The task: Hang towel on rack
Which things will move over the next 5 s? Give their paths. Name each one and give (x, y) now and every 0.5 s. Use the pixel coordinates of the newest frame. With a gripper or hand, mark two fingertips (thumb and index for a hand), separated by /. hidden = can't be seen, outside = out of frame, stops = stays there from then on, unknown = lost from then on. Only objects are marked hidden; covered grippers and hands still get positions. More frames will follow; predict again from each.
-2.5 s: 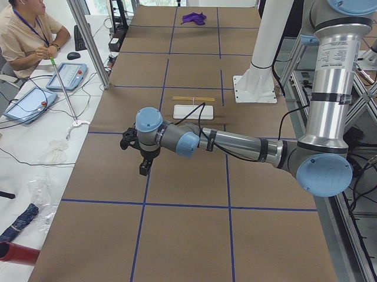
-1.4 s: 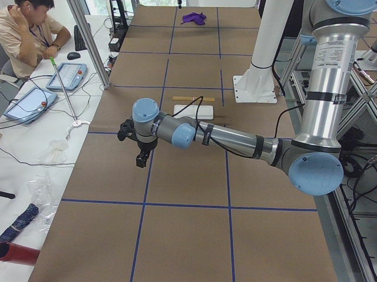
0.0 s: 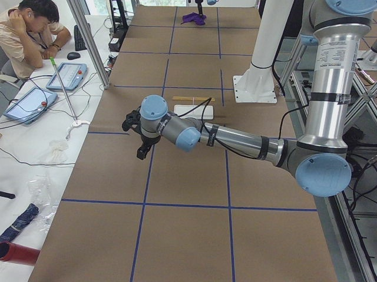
purple towel: (194, 19) (194, 19) (194, 19) (194, 19) (188, 21) (182, 29) (179, 46) (182, 61) (187, 72) stops
robot's left gripper: (144, 156)/(154, 141) (143, 155)/(154, 139) (143, 153)/(155, 137) (142, 151)/(154, 136) (138, 155)/(151, 141) (137, 137)/(146, 121) (151, 102)/(152, 86) (167, 77)/(164, 62) (179, 66)/(173, 52) (182, 64)/(176, 52) (181, 63)/(176, 53)
robot's right gripper: (200, 15)/(199, 11) (204, 15)/(203, 11) (205, 15)/(205, 13) (202, 13)/(202, 13) (189, 8)/(189, 8) (180, 9)/(180, 9) (177, 22)/(177, 22) (182, 41)/(182, 41) (187, 50)/(187, 50) stops

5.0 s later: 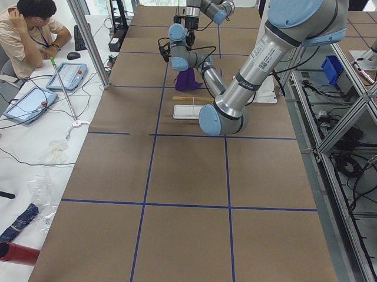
purple towel: (188, 74) (188, 74) (188, 74) (187, 75) (187, 75) (187, 75) (183, 78) (183, 95) (183, 102) stops
robot's left gripper: (181, 63)/(177, 54) (184, 63)/(179, 55) (184, 62)/(182, 57) (183, 59)/(183, 59) (183, 60)/(183, 59) (183, 59)/(183, 59) (184, 60)/(184, 60) (183, 82)/(183, 82) (184, 103)/(184, 103) (183, 113)/(183, 111) (181, 126)/(186, 114)
robot's right gripper: (188, 51)/(188, 51) (186, 52)/(186, 52) (185, 52)/(185, 52) (185, 52)/(186, 51) (187, 47)/(190, 47) (193, 40)/(196, 40) (193, 30)/(196, 29) (191, 26)/(193, 25) stops

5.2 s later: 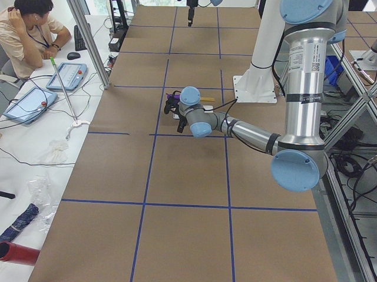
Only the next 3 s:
hand on the left: (18, 15)/(18, 9) (19, 14)/(19, 8) (18, 14)/(17, 9) (17, 15)/(16, 9) (16, 14)/(15, 8) (19, 17)/(19, 11) (22, 19)/(23, 14)
robot's left gripper: (180, 130)/(186, 116) (159, 149)/(169, 135) (143, 171)/(156, 156) (162, 188)/(171, 170) (160, 196)/(169, 178) (154, 193)/(165, 175) (155, 194)/(165, 177)
robot's right gripper: (188, 24)/(189, 22) (184, 16)/(183, 11) (185, 3)/outside outside stops

